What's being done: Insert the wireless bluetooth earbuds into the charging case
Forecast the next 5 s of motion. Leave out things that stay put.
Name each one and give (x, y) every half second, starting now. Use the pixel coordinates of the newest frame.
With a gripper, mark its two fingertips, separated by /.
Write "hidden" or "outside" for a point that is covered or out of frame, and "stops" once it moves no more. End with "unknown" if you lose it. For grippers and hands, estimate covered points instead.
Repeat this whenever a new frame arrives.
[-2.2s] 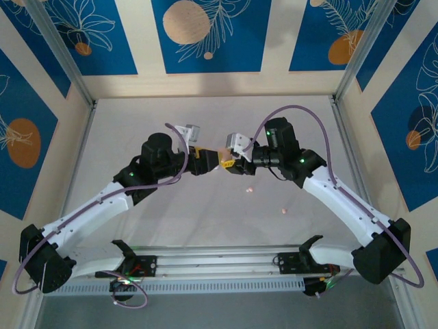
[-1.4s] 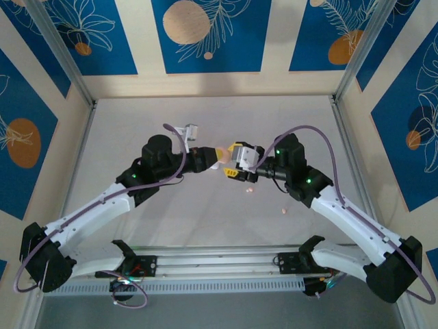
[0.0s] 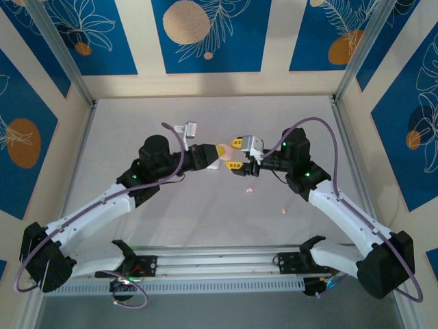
pink charging case: (225, 152) (225, 153) (223, 159) (223, 161) (222, 163) stops
robot's left gripper: (221, 150)/(223, 149) (219, 151)/(224, 150) (211, 157)/(218, 175) (217, 161)/(222, 176) (220, 162)/(223, 177) (222, 164)/(224, 175) (222, 167)/(224, 175) (221, 167)/(223, 174) (222, 170)/(224, 177) stops
robot's right gripper: (226, 162)/(229, 146) (226, 159)/(228, 149) (228, 164)/(227, 156) (227, 171)/(226, 163) (227, 171)/(225, 163) (226, 173)/(225, 164) (226, 174)/(224, 165) (228, 166)/(227, 155) (224, 161)/(224, 155) (223, 160)/(223, 158) (223, 161)/(223, 159)

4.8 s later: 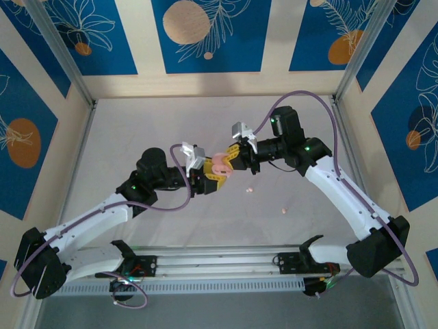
pink charging case: (222, 164) (222, 165) (218, 166) (214, 166) (213, 167) stops
robot's left gripper: (224, 169)/(226, 179) (224, 170)/(226, 178) (221, 173)/(223, 181) (216, 170)/(219, 179) stops
robot's right gripper: (222, 161)/(222, 159) (223, 162)/(223, 155) (247, 139)/(258, 131) (262, 182)/(270, 187) (250, 192)/(259, 197) (246, 188)/(253, 192) (245, 184)/(251, 187) (243, 183)/(251, 184) (244, 184)/(250, 184) stops

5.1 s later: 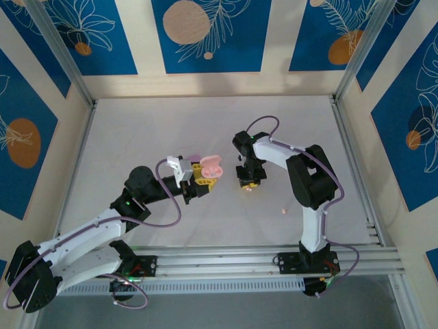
pink charging case: (211, 167) (211, 166) (207, 164) (207, 162) (210, 159) stops
pink earbud: (248, 188) (236, 172) (228, 162) (230, 158) (229, 155) (215, 160) (210, 160) stops
robot's left gripper: (213, 170)/(216, 179) (212, 170)/(215, 178) (208, 167)/(212, 175) (207, 164)/(211, 172) (210, 162)/(215, 170) (214, 159)/(219, 167) stops
robot's right gripper: (245, 187)/(250, 186) (233, 169)/(236, 170) (226, 156)/(226, 159) (228, 152)/(229, 155) (227, 149)/(228, 152) (216, 157)/(217, 158) (210, 157)/(212, 158) (209, 158)/(211, 159) (207, 159)/(210, 159) (208, 159)/(213, 159) (213, 158)/(218, 158)

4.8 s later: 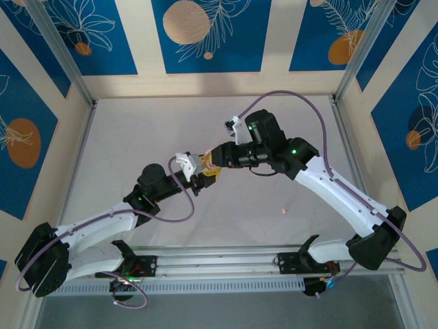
pink earbud: (284, 211) (284, 211) (284, 211) (284, 211) (284, 211) (281, 208) (277, 204) (276, 206) (275, 210) (274, 213) (273, 213)
robot's right gripper: (210, 159)/(215, 159) (232, 154)/(237, 153) (284, 188)/(290, 194) (282, 203)/(290, 211) (279, 205)/(287, 213) (270, 203)/(277, 209) (269, 188)/(276, 193) (271, 193)/(278, 199) (269, 201)/(278, 207) (269, 207)/(277, 212) (272, 208)/(277, 212)

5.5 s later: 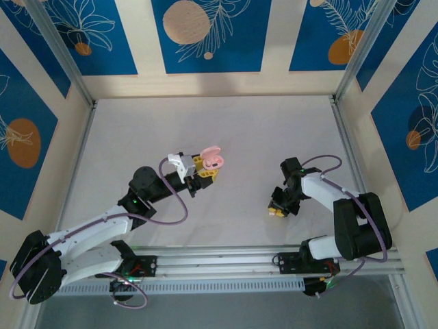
pink earbud: (272, 213) (265, 195) (246, 169) (235, 162) hidden hidden hidden hidden hidden hidden hidden
robot's right gripper: (272, 210)/(276, 212) (266, 191)/(270, 193) (247, 156)/(251, 156) (237, 158)/(241, 157) (235, 158)/(239, 157) (228, 162)/(233, 160) (224, 163)/(228, 161) stops

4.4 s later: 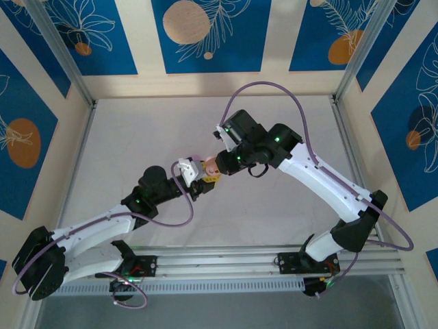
robot's right gripper: (220, 166)/(226, 163) (222, 165)/(226, 163) (220, 166)/(225, 163) (219, 167)/(225, 163) (220, 166)/(227, 162) (247, 144)/(257, 146) (225, 144)/(234, 149) (216, 153)/(224, 157) (225, 160)/(232, 165) (220, 166)/(224, 171) (219, 167)/(221, 169)

